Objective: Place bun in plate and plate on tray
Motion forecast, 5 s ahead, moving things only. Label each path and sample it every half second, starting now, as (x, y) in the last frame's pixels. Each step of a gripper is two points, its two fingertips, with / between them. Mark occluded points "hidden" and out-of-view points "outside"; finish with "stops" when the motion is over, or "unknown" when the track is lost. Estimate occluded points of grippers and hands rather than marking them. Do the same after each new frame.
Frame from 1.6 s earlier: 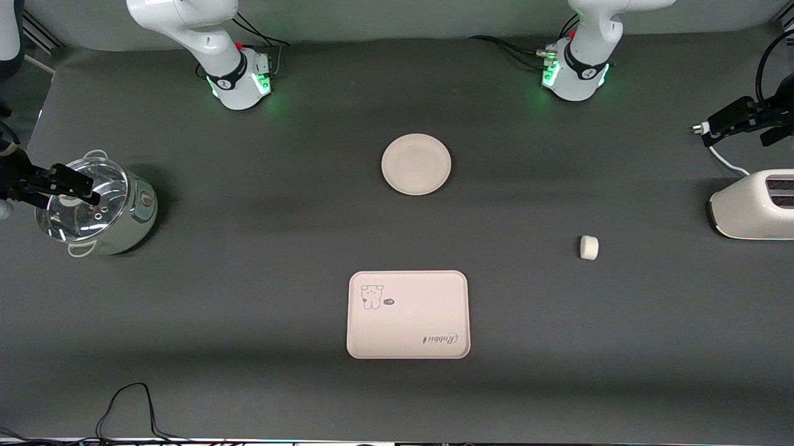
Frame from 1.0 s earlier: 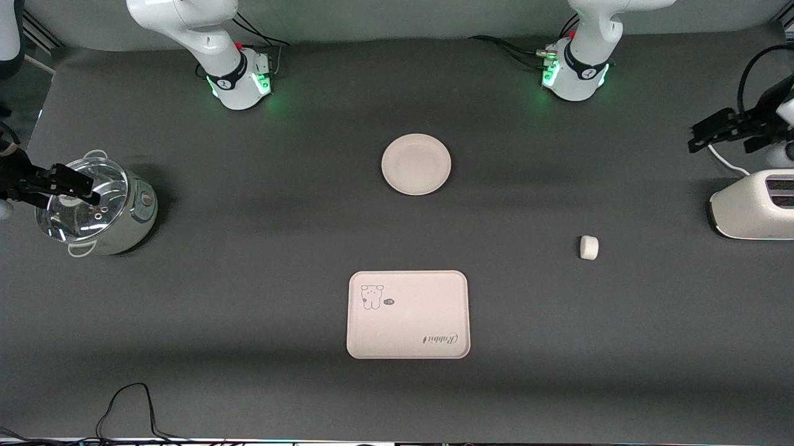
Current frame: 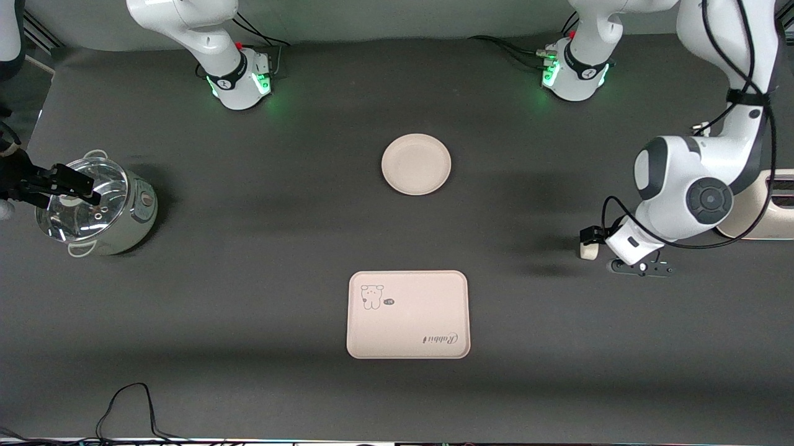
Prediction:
small white bun: (588, 248) (588, 248) (588, 248) (588, 248) (588, 249) (595, 241) (567, 200) (494, 174) (439, 141) (417, 146) (413, 158)
robot's left gripper: (587, 242)/(623, 245) (576, 244)/(610, 246) (572, 245)/(604, 246) (574, 247)/(597, 248) (584, 249)/(587, 249) (594, 240)/(599, 240) (562, 203)/(568, 204) (493, 172)/(498, 173) (437, 139)/(443, 140) (412, 149)/(417, 149) (408, 166)/(414, 166)

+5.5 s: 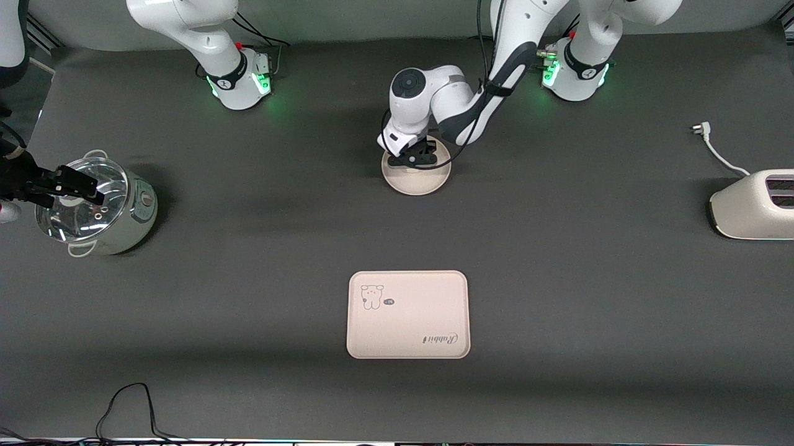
robot's left gripper: (408, 162)/(414, 161) (401, 165)/(424, 164) (398, 165)/(428, 164) (400, 174)/(432, 171) (437, 180)/(476, 181) (552, 186)/(599, 191) (672, 164)/(727, 166) (691, 166)/(746, 169) (683, 170)/(737, 174) stops
robot's right gripper: (54, 203)/(100, 200) (54, 203)/(100, 200) (55, 203)/(101, 200) (55, 203)/(101, 200) (57, 203)/(103, 200) (116, 191)/(162, 190) (251, 143)/(297, 139) (334, 88)/(377, 83) (350, 96)/(390, 90) (352, 118)/(387, 113) (359, 137)/(391, 133)

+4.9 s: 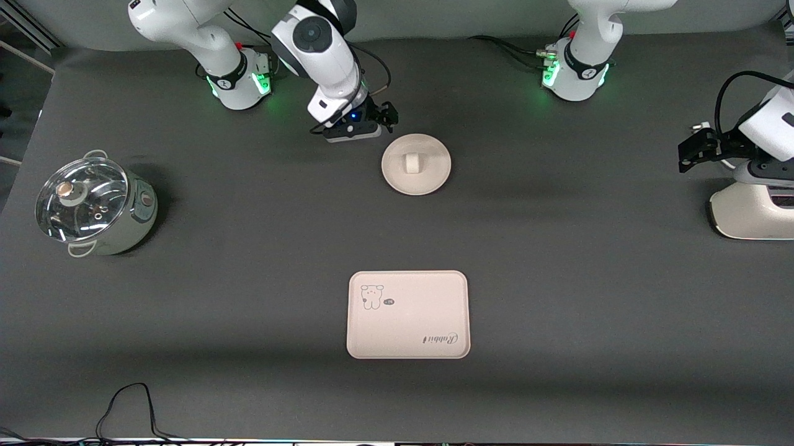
small white bun: (412, 162) (412, 162) (412, 162) (412, 162) (412, 162) (413, 162) (414, 164) (414, 166) (414, 161) (414, 163) (416, 229)
round cream plate: (416, 164) (416, 164) (416, 164) (416, 164) (416, 164) (417, 164) (418, 166) (419, 168) (418, 163) (417, 166) (420, 233)
robot's right gripper: (357, 134)/(390, 130) (367, 151)/(397, 147) (365, 165)/(393, 163) (367, 166)/(393, 165) (374, 166)/(391, 165) (381, 165)/(389, 165) (384, 166)/(386, 166) (383, 173)/(384, 173) (379, 159)/(380, 159) (376, 161)/(377, 161) (379, 233)/(380, 233)

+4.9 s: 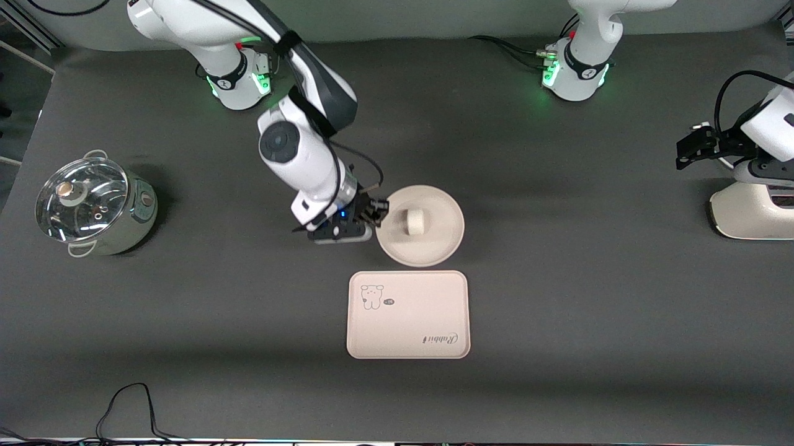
small white bun: (416, 222) (416, 274) (411, 301) (408, 307) stops
round cream plate: (419, 225) (420, 279) (414, 306) (412, 313) stops
robot's right gripper: (377, 225)/(378, 225) (375, 279)/(376, 279) (372, 302)/(374, 302) (374, 306)/(375, 306) (374, 308)/(375, 309) (366, 310)/(384, 312) (348, 300)/(382, 303) (249, 254)/(288, 261) (110, 209)/(156, 208) (56, 209)/(102, 208) (55, 209)/(102, 208)

